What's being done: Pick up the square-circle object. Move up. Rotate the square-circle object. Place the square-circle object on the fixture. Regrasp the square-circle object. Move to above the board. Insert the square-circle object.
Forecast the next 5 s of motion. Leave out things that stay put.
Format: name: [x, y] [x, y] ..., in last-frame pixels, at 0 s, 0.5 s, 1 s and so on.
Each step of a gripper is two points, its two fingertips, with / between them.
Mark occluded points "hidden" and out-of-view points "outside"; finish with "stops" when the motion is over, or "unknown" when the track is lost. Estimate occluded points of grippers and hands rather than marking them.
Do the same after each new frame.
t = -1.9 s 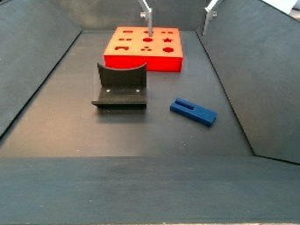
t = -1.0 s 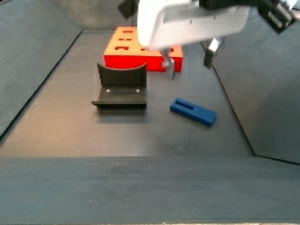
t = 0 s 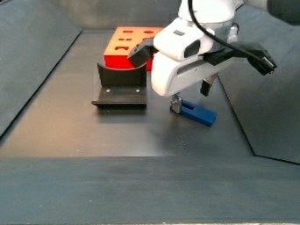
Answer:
blue square-circle peg: [194, 112] [194, 112] [196, 111] [198, 111] [197, 110] [197, 103] [198, 94] [201, 85] [200, 80] [195, 80] [190, 81]
gripper: [178, 109]/[202, 95] [176, 113]/[199, 99] [175, 113]/[199, 99] [182, 109]/[193, 103] [182, 108]/[192, 102] [180, 105]/[191, 99] [183, 91]/[194, 86] [184, 79]/[196, 74] [184, 77]/[199, 73] [183, 75]/[200, 75] [183, 73]/[200, 77]

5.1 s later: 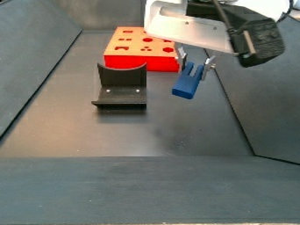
blue square-circle peg: [188, 81] [184, 79] [182, 77] [181, 74] [181, 72] [182, 70] [185, 69] [188, 68] [192, 67] [191, 78] [189, 91]
gripper: [183, 73]/[200, 77] [184, 72]/[199, 79] [186, 71]/[197, 80] [189, 70]/[194, 80] [192, 70]/[191, 80] [194, 71]/[188, 79] [197, 72]/[185, 78] [199, 74]/[184, 77] [200, 75]/[183, 75] [198, 86]/[182, 86] [195, 99]/[180, 100]

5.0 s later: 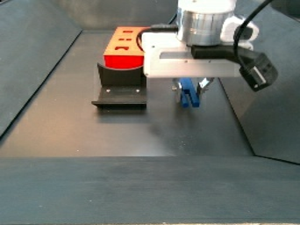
blue square-circle peg: [189, 91] [185, 100] stops
gripper: [195, 99]/[180, 100] [202, 105]/[169, 106] [205, 92]/[170, 92] [210, 74]/[172, 74] [207, 72]/[175, 80] [202, 69]/[179, 83] [196, 67]/[186, 86] [190, 66]/[193, 87] [184, 66]/[200, 87] [179, 67]/[206, 86] [175, 70]/[210, 83]

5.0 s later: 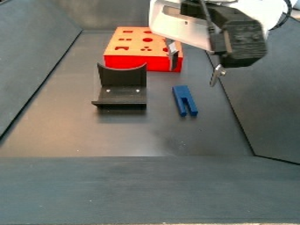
blue square-circle peg: [185, 100] [185, 100] [185, 100] [185, 100] [185, 99] [187, 97] [188, 86] [191, 69] [196, 48] [201, 26] [177, 3]
gripper: [175, 70]/[210, 83] [172, 73]/[211, 79] [172, 75]/[211, 77] [172, 90]/[208, 91] [171, 101]/[205, 102] [178, 107]/[193, 107] [180, 93]/[196, 94] [181, 78]/[198, 78] [184, 58]/[203, 59] [188, 34]/[208, 35] [165, 7]/[184, 9]

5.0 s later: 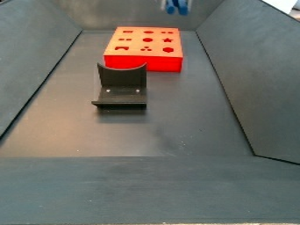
blue square-circle peg: [177, 3] hidden hidden [130, 6] [120, 16] [122, 42] [122, 68] hidden [121, 81] stops
gripper: [165, 7]/[184, 9] outside outside [121, 14]/[139, 15] [111, 28]/[130, 27] [113, 53]/[131, 53] [114, 77]/[130, 77] [113, 92]/[128, 91] [101, 82]/[136, 81] [96, 58]/[135, 57] [96, 26]/[135, 24]

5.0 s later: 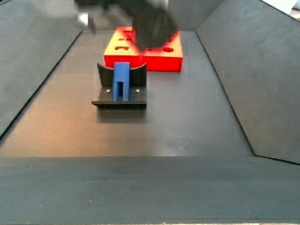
gripper: [96, 26]/[135, 24] [99, 8]/[137, 4] [98, 10]/[137, 5] [98, 10]/[138, 6] [98, 8]/[140, 5] [97, 6]/[140, 3] [102, 26]/[142, 22] [106, 55]/[142, 52] [108, 74]/[141, 72] [106, 77]/[140, 74] [118, 71]/[133, 70]

